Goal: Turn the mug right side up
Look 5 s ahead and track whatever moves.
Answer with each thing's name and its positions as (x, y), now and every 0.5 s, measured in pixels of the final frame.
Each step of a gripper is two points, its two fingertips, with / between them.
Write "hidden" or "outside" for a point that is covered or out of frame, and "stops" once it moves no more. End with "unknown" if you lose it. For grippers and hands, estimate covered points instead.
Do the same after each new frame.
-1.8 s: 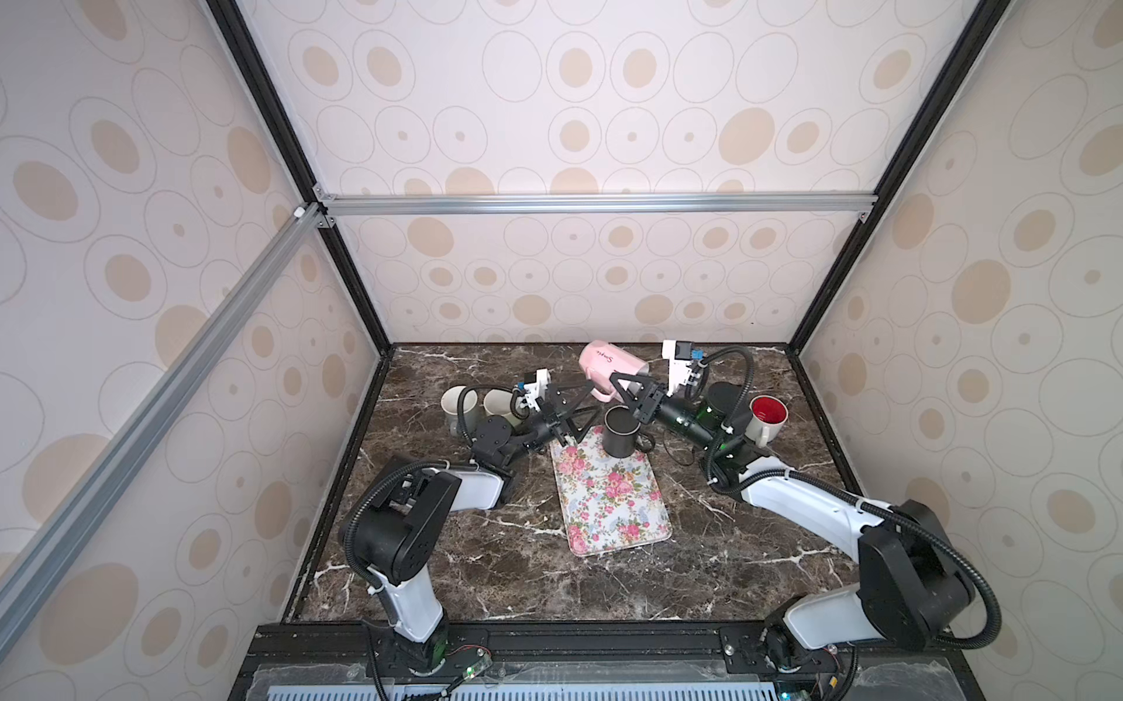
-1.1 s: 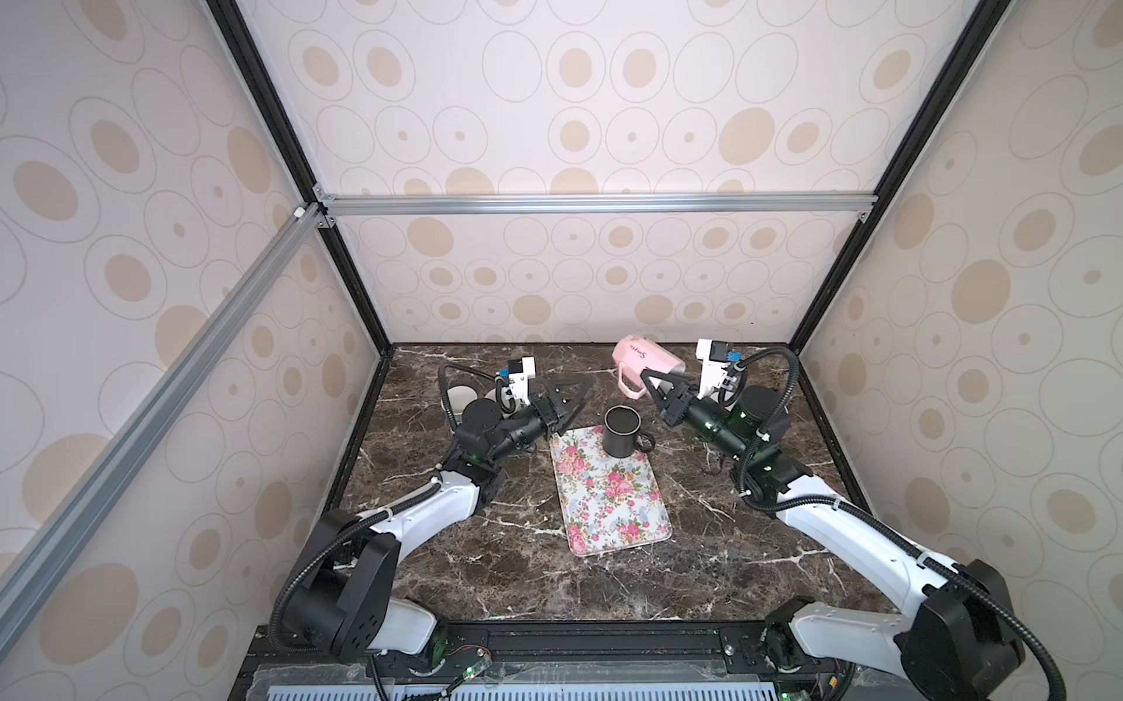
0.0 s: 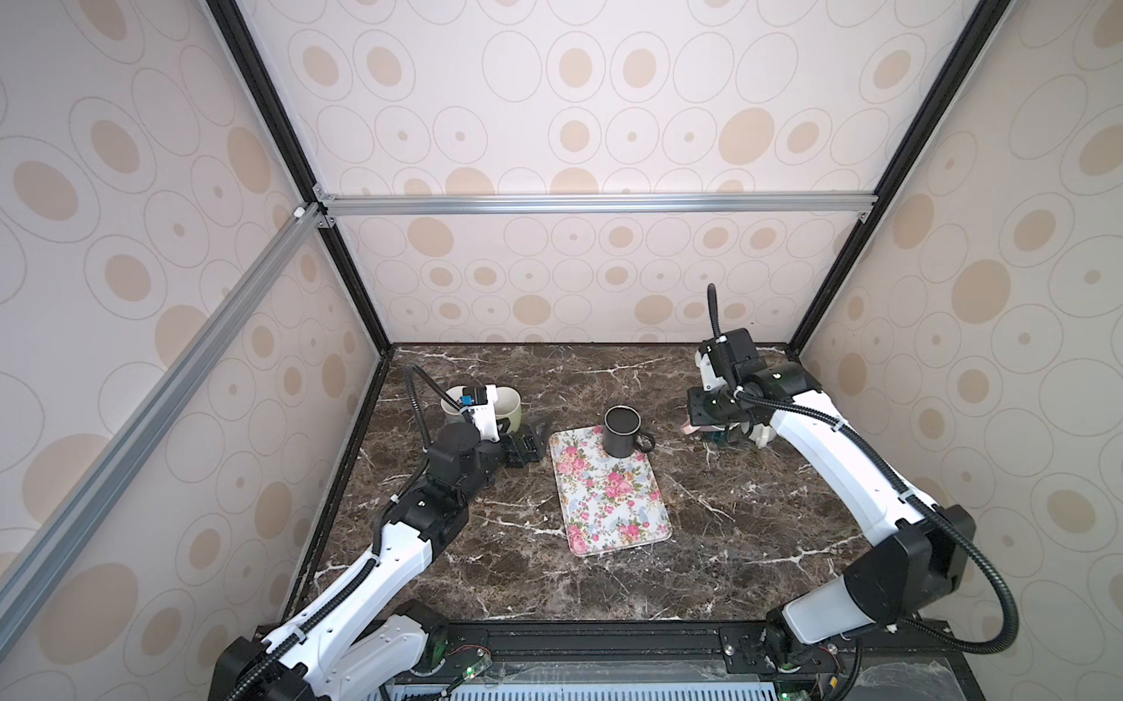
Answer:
pink mug: (705, 407) (690, 408) (681, 408) stops
robot's left gripper: (514, 422)/(550, 419) (507, 422)/(543, 420) (504, 422)/(540, 419) (501, 423)/(538, 421) (510, 426)/(546, 423) (521, 426)/(555, 430) (522, 434)/(553, 445) stops
robot's right gripper: (694, 411)/(696, 411) (679, 410)/(681, 409) (666, 410)/(668, 409) (660, 408)/(677, 405) (646, 405)/(668, 402) (637, 439)/(652, 433) (634, 444)/(647, 436) (634, 436)/(649, 425) (623, 438)/(639, 427) (615, 436)/(633, 431) (611, 443)/(630, 439)

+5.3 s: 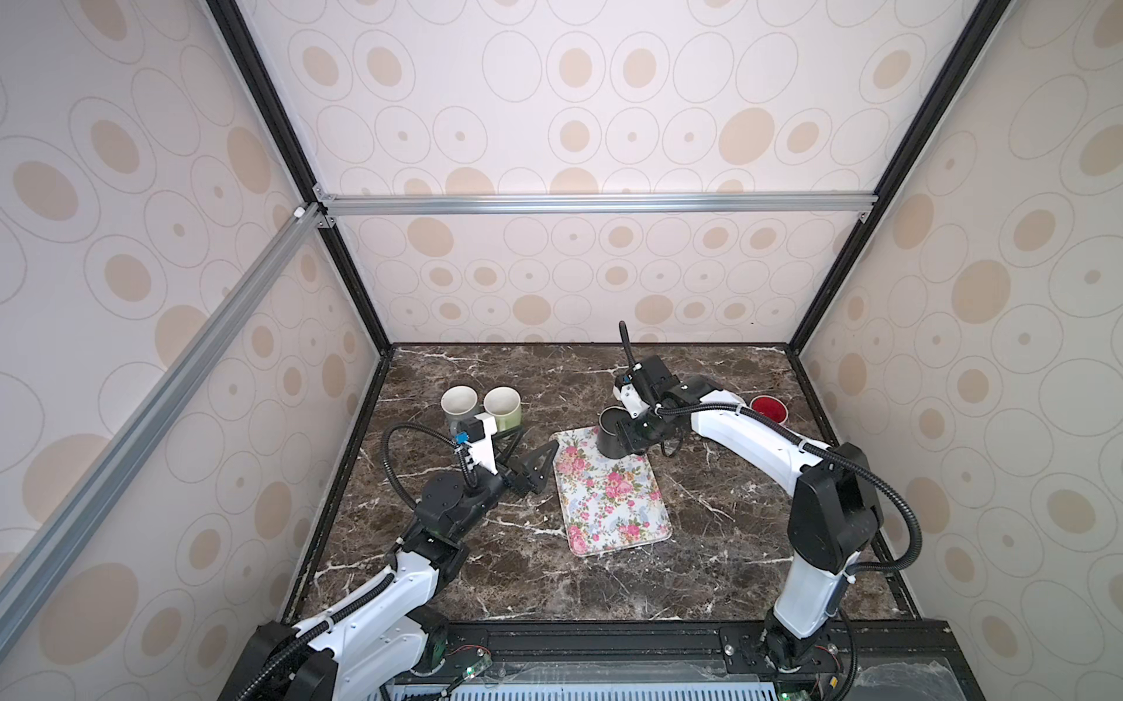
robot's right gripper: (617, 445)/(637, 437) (616, 446)/(635, 436) (620, 446)/(638, 432) (622, 452)/(633, 443) (622, 449)/(631, 443) (628, 443)/(633, 439) (626, 445)/(633, 440) (628, 445)/(632, 442) (625, 449)/(630, 446) (629, 462)/(634, 460) (636, 467)/(641, 466)

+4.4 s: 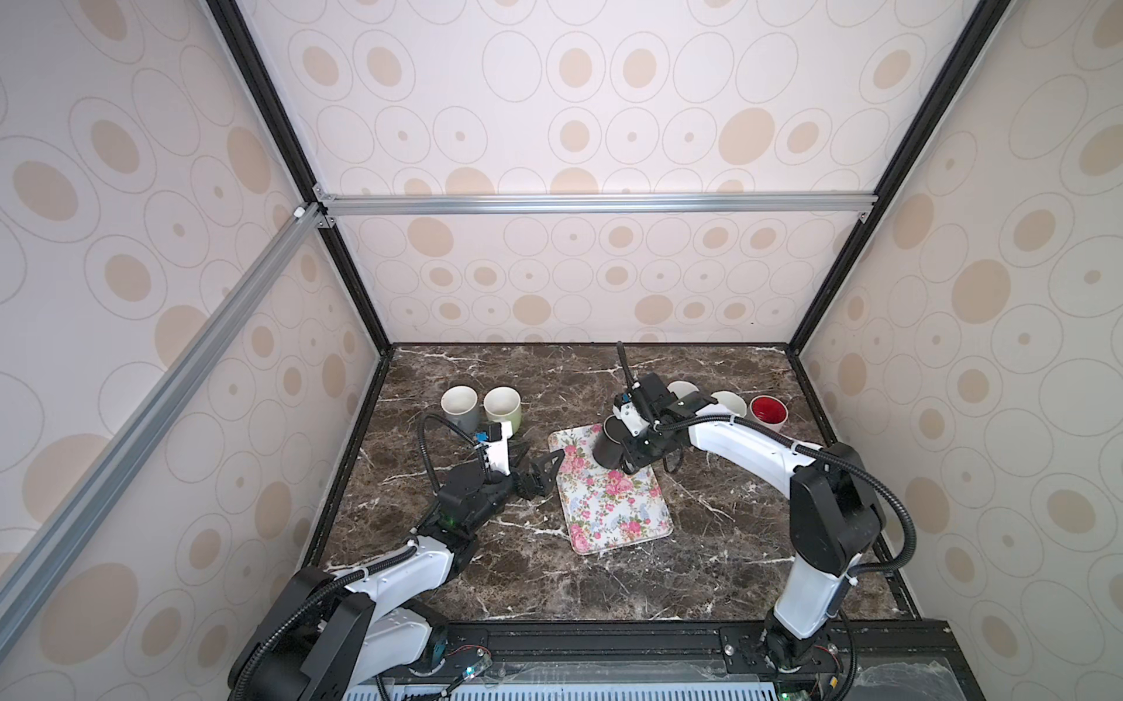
black mug: (616, 442) (620, 435) (623, 428) (617, 415) (606, 399) stops
robot's left gripper: (534, 447)/(563, 454) (537, 449)/(566, 457) (540, 450)/(568, 457) (539, 445)/(564, 454) (549, 435)/(569, 446) (578, 428)/(586, 439) (597, 433)/(602, 443) (605, 434)/(607, 438) stops
robot's right gripper: (628, 459)/(632, 456) (635, 466)/(640, 465) (636, 454)/(641, 454) (622, 438)/(626, 438) (613, 424)/(616, 424) (609, 429)/(611, 429) stops

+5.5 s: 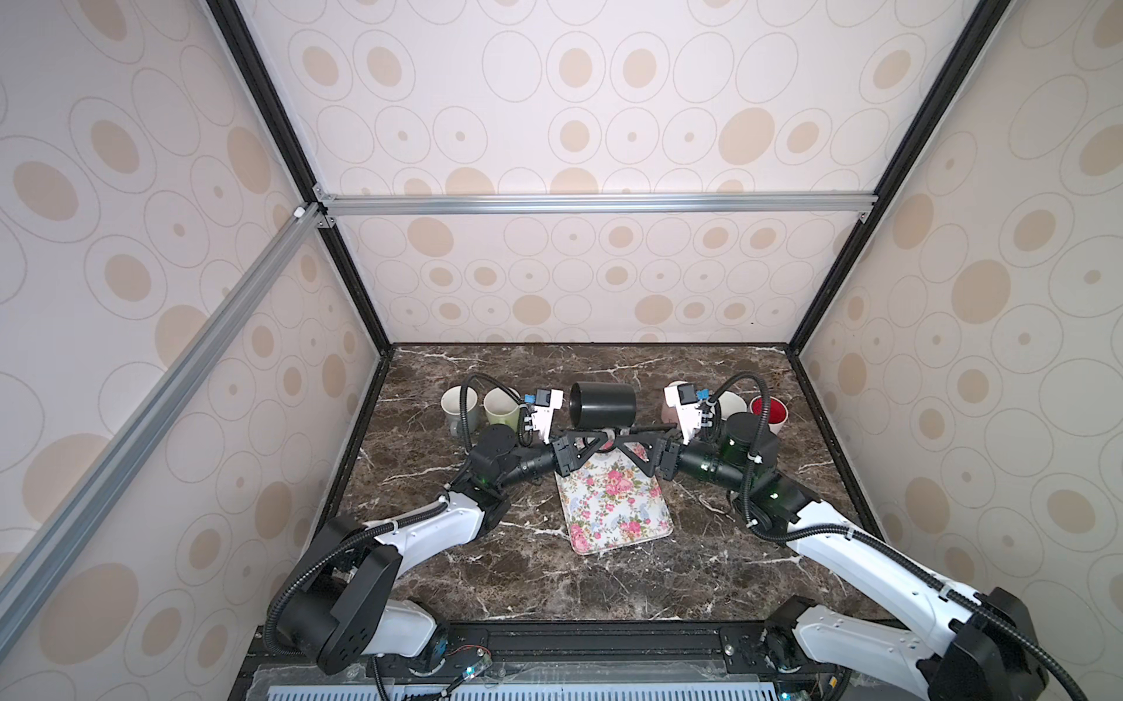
black mug: (604, 408) (588, 419) (531, 419) (469, 430) (428, 419) (414, 421) stops
robot's left gripper: (605, 439)/(607, 439) (589, 446)/(592, 446) (549, 447)/(554, 447) (478, 458)/(484, 456) (437, 445)/(444, 443) (418, 445)/(424, 442) (420, 430)/(425, 427) (422, 432)/(430, 427) (406, 430)/(441, 409) (403, 459)/(440, 434) (415, 460)/(456, 446)
robot's right gripper: (617, 442)/(629, 433) (621, 446)/(635, 432) (630, 450)/(651, 437) (641, 461)/(666, 449) (646, 463)/(672, 452) (649, 464)/(674, 452) (649, 464)/(675, 453) (648, 467)/(676, 457) (649, 469)/(679, 460) (658, 462)/(693, 456) (717, 451)/(763, 453)

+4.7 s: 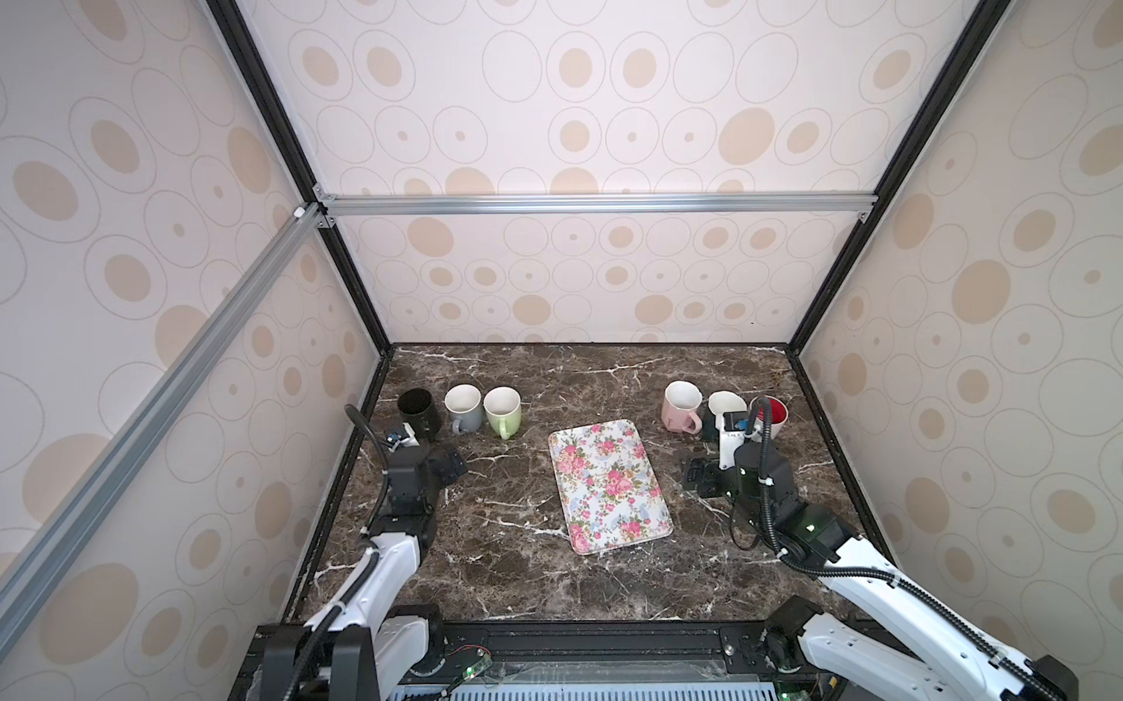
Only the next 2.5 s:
robot's left gripper: (415, 463)/(453, 442) (415, 452)/(457, 441) (410, 448)/(453, 437) (405, 443)/(448, 431) (424, 439)/(467, 436) (427, 437)/(469, 435)
robot's right gripper: (679, 452)/(719, 448) (733, 463)/(780, 469) (765, 458)/(808, 475) (754, 440)/(794, 454) (738, 432)/(780, 442) (718, 441)/(761, 444)

